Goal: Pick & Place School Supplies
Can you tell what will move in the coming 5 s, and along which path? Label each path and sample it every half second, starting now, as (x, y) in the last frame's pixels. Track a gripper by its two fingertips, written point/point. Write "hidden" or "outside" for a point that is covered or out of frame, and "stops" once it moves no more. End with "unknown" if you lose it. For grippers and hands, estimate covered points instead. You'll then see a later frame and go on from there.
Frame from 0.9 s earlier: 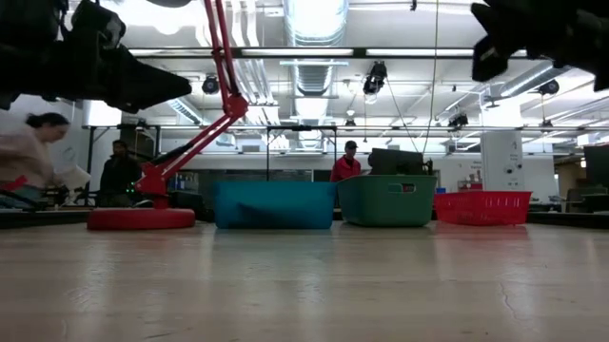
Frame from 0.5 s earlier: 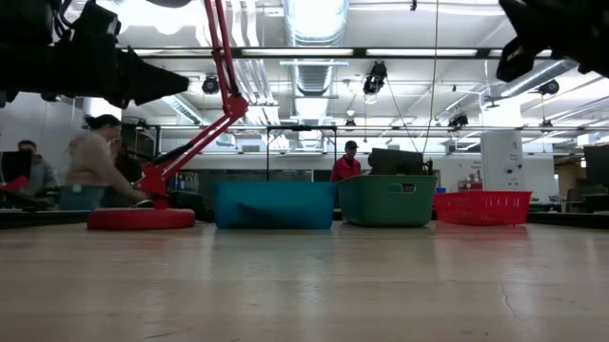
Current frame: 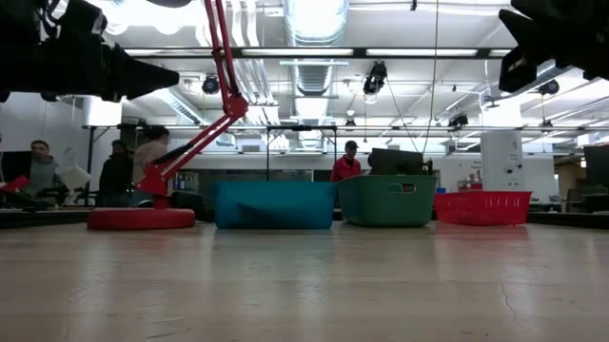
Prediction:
robot's left gripper: (179, 80)/(180, 77) (168, 84)/(167, 82) (160, 83)/(156, 81) (159, 85)/(155, 83) (159, 89)/(154, 86) (160, 99)/(155, 96) (160, 101)/(155, 96) (160, 100)/(156, 92) stops
robot's right gripper: (511, 3)/(501, 12) outside (506, 10)/(499, 17) (497, 32)/(489, 41) (495, 45)/(488, 52) (494, 75)/(486, 82) (495, 69)/(488, 76) stops

